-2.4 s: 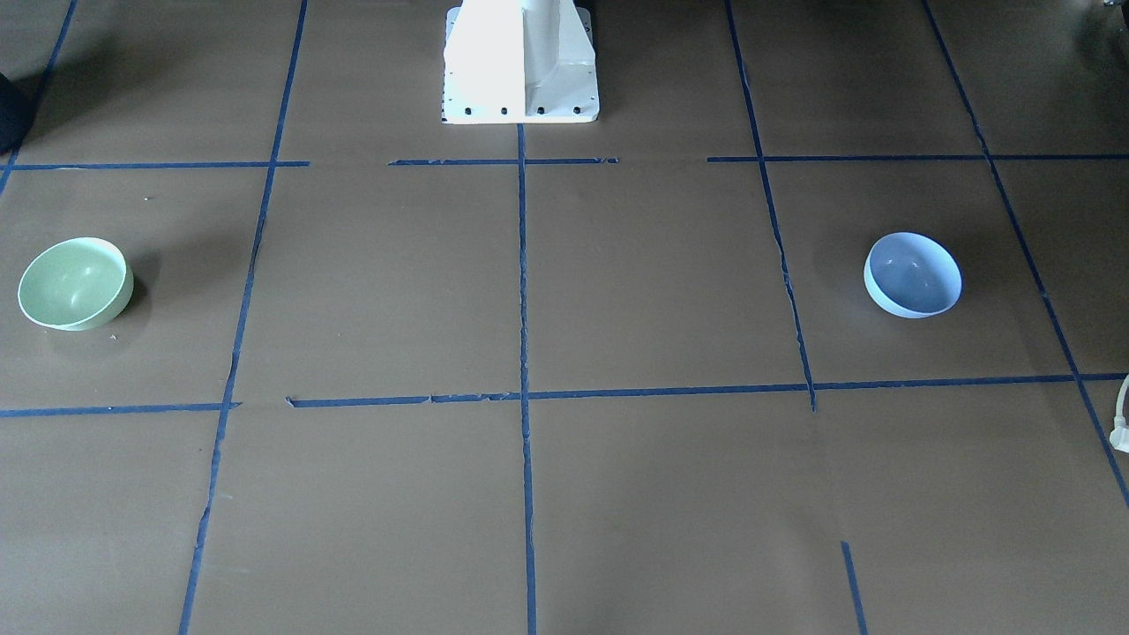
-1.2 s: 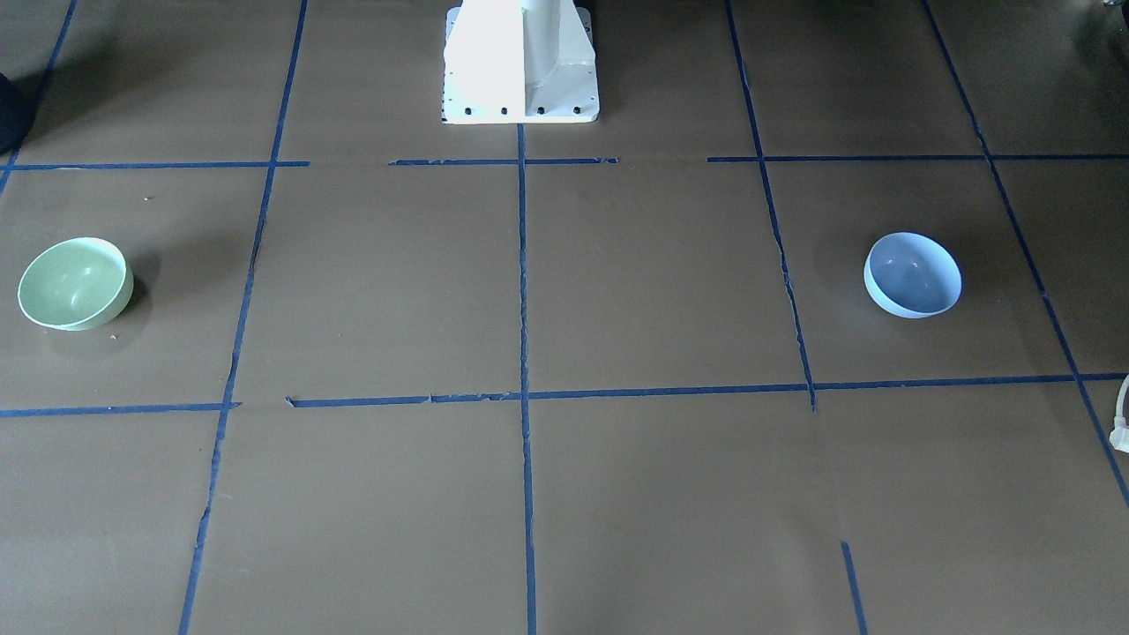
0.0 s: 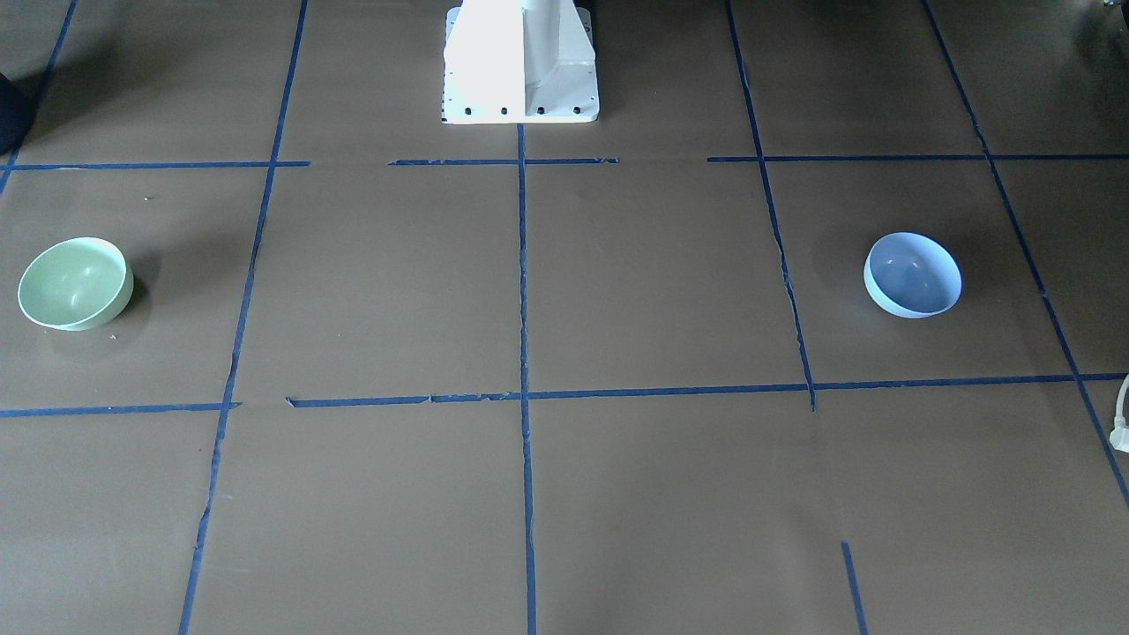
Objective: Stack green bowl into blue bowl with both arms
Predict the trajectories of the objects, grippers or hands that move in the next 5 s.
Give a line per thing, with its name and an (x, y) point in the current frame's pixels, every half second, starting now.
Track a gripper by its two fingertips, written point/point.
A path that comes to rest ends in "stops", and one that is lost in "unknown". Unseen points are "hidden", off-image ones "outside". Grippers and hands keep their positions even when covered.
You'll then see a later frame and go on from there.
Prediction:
blue bowl: (912, 275) (912, 275) (912, 275) (912, 275) (912, 275) (911, 275) (901, 269) (832, 269) (675, 287) (593, 294) (550, 295)
robot's left gripper: outside outside outside/(1071, 254) (1032, 274)/(979, 268) (973, 276)/(923, 272) (959, 276)/(924, 275) (934, 271)/(932, 271) (880, 273)/(878, 273) (713, 291)/(710, 291) (591, 280)/(588, 281) (566, 284)/(562, 285)

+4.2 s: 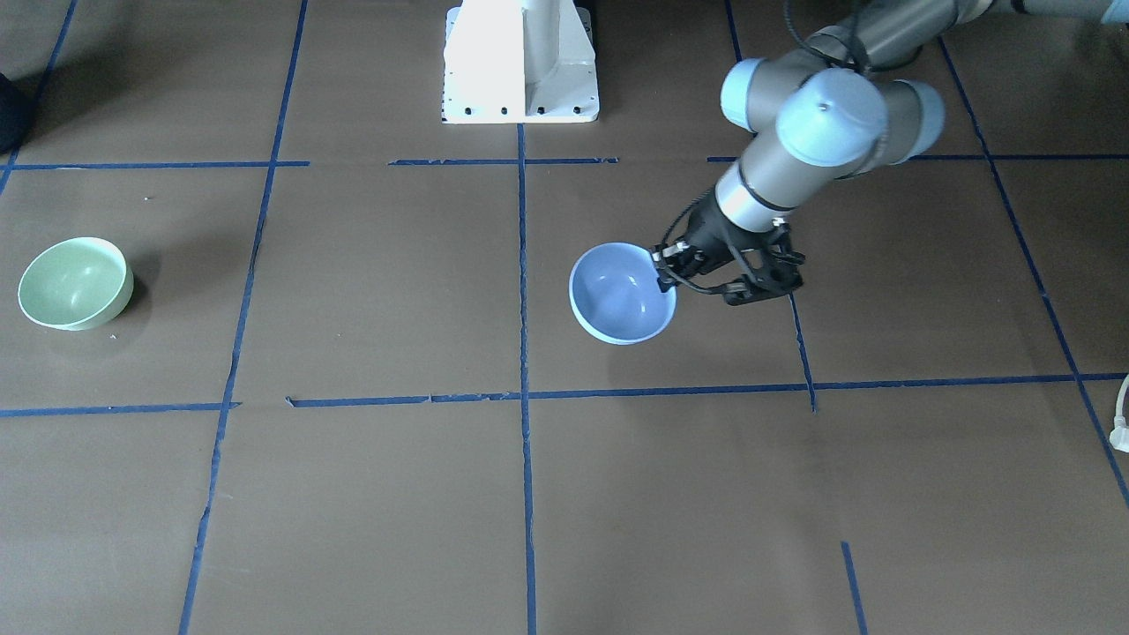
blue bowl: (621, 293) (578, 294) (535, 296) (522, 296) stops
green bowl: (76, 284) (76, 284) (76, 284) (76, 284) (76, 284) (76, 284) (76, 284) (76, 284) (85, 278) (102, 265) (211, 258)
robot's left gripper: (655, 285)/(653, 285) (573, 284)/(571, 284) (570, 283)/(560, 285) (618, 265)/(559, 275) (709, 219)/(641, 225) (777, 203)/(708, 205) (797, 206)/(727, 207) (861, 210)/(791, 209) (888, 214)/(817, 213) (981, 222)/(907, 210) (1063, 219)/(985, 211)
robot's right gripper: outside outside outside outside outside outside (55, 278)/(2, 280) (61, 295)/(18, 294) (54, 290)/(51, 290) (95, 270)/(93, 270) (230, 297)/(227, 297)

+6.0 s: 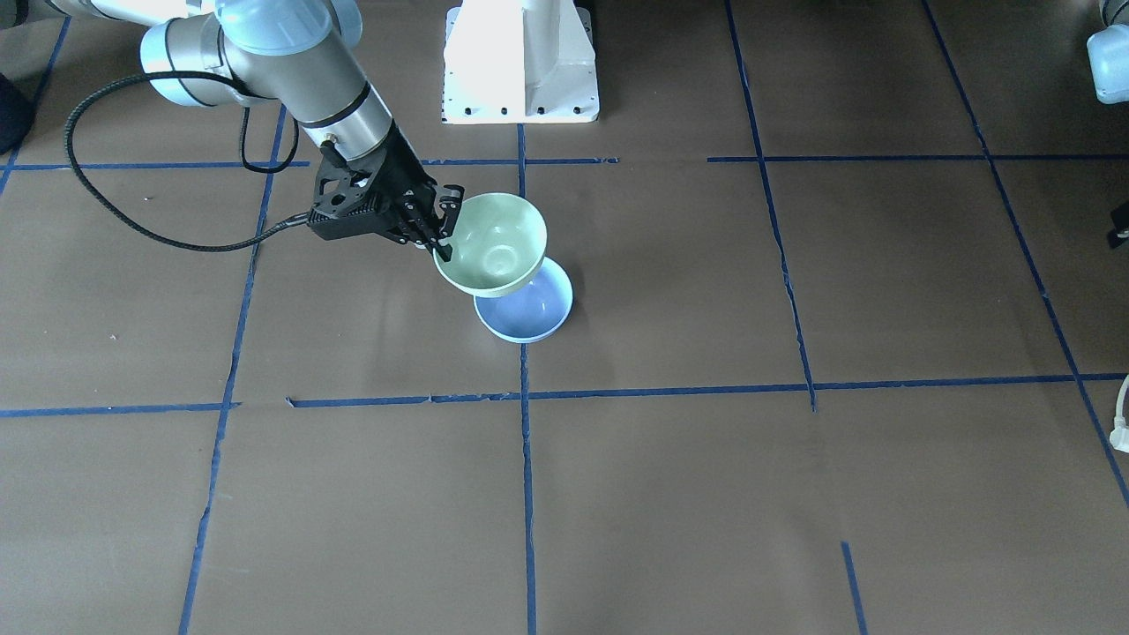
green bowl: (490, 245) (507, 261) (523, 276) (526, 285) stops
robot's left gripper: outside/(1124, 245) outside outside outside outside outside stops
robot's right gripper: (465, 255)/(462, 255) (482, 282)/(479, 282) (485, 284)/(479, 285) (490, 283)/(438, 287) (373, 286)/(305, 291) (147, 294)/(71, 310) outside outside outside stops

